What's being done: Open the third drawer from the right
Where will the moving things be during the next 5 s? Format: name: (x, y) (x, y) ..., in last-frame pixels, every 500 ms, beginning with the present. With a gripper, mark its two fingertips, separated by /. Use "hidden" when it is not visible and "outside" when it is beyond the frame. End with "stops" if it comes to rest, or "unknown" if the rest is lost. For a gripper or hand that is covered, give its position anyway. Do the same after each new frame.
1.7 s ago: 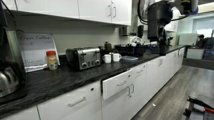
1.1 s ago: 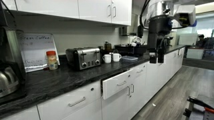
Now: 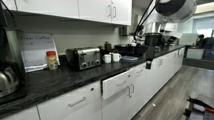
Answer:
gripper: (148, 67)/(148, 69) (146, 67)/(147, 70) (145, 67)/(147, 70) (139, 65)/(142, 69) (132, 64)/(137, 69) (129, 66)/(136, 71) (128, 66)/(136, 71) (128, 67)/(135, 72) (127, 68)/(135, 74) (126, 71)/(134, 77) (124, 72)/(132, 78)

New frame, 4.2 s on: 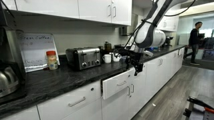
gripper: (127, 69)/(135, 75) (125, 71)/(133, 77) (124, 71)/(132, 77) (124, 70)/(131, 76) (123, 72)/(129, 78) (121, 72)/(128, 79) (121, 74)/(127, 80) (119, 74)/(126, 81) (118, 76)/(124, 82) (119, 79)/(126, 85) (122, 80)/(129, 86)

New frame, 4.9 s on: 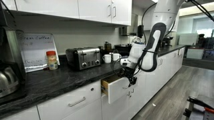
white drawer with metal handle: (120, 86) (122, 87) (123, 89) (125, 89) (125, 89) (125, 89) (126, 90) (128, 91) (130, 92) stops
gripper: (121, 80)/(129, 86) (125, 82)/(133, 88) (128, 83)/(137, 87) (133, 82)/(143, 86) (132, 79)/(142, 82) (129, 81)/(139, 85) (130, 88)/(141, 92) (137, 90)/(150, 91) (133, 81)/(145, 82) (128, 63)/(136, 66) (128, 53)/(133, 57)

